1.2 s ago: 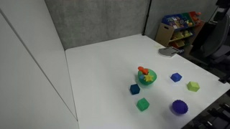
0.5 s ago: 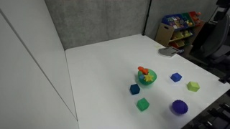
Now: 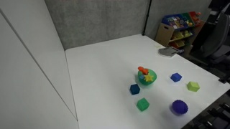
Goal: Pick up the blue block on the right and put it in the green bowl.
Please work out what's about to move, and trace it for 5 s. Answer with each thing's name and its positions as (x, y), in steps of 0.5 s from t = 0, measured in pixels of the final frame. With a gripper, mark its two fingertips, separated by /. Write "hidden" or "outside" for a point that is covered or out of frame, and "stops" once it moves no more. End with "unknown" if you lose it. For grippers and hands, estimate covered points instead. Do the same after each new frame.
blue block: (176, 77) (176, 77) (176, 77) (176, 77) (176, 77) (176, 77) (176, 77) (176, 77) (176, 77) (174, 76) (170, 72)
gripper: (229, 15)/(212, 22) (202, 26)/(187, 32) (183, 37)/(170, 40) (178, 44)/(166, 45) (180, 53)/(169, 55) (182, 62)/(171, 64) (180, 69)/(170, 71) (181, 71)/(171, 74) (184, 74)/(175, 77) (181, 78)/(174, 80) (176, 75)/(171, 76)

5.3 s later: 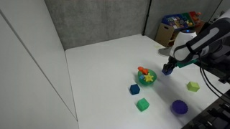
blue block: (167, 71) (159, 65) (153, 66) (153, 68) (154, 69) (153, 71) (151, 73) stops
gripper: (171, 71)/(166, 72) (163, 64)/(158, 66) (157, 66)/(152, 68) (158, 66)/(152, 68) (159, 66)/(153, 69) (158, 70)/(153, 73) (156, 71)/(150, 74) (154, 64)/(145, 70) (154, 55)/(143, 60) (164, 44)/(153, 47) (185, 32)/(174, 33)

